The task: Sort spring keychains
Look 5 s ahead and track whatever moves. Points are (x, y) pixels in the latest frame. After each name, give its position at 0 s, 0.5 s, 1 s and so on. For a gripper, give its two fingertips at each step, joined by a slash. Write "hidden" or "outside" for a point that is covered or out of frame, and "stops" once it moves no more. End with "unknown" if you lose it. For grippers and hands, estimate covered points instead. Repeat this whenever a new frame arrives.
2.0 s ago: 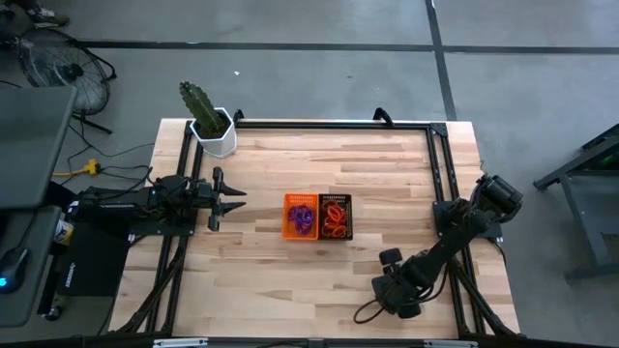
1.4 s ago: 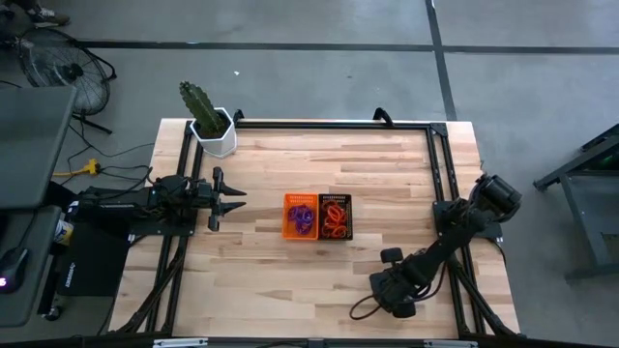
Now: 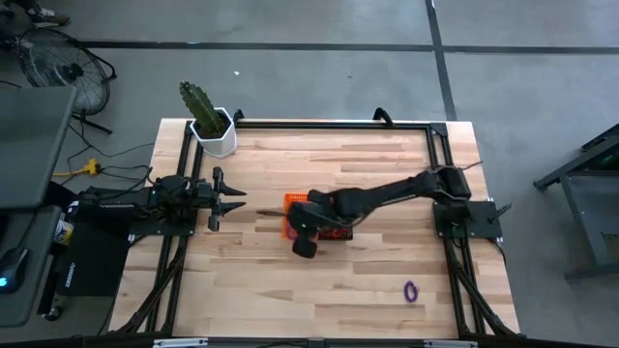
robot's right gripper: (298, 230)/(298, 228) (302, 219)/(303, 217) (305, 224)/(308, 217) (348, 246)/(355, 238) (385, 281)/(393, 273) (397, 298)/(406, 292) (404, 295)/(413, 291) (399, 299)/(408, 295) (401, 294)/(403, 293) (377, 278)/(378, 278) (325, 230)/(326, 229)

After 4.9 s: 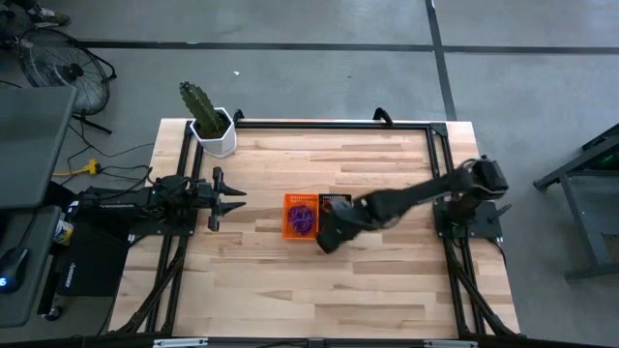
robot's right gripper: (335, 238)/(336, 237) (300, 218)/(302, 217) (302, 215)/(309, 210) (308, 201)/(312, 192) (341, 206)/(344, 198) (367, 195)/(371, 189) (374, 212)/(374, 204) (383, 213)/(382, 203) (391, 213)/(389, 203) stops

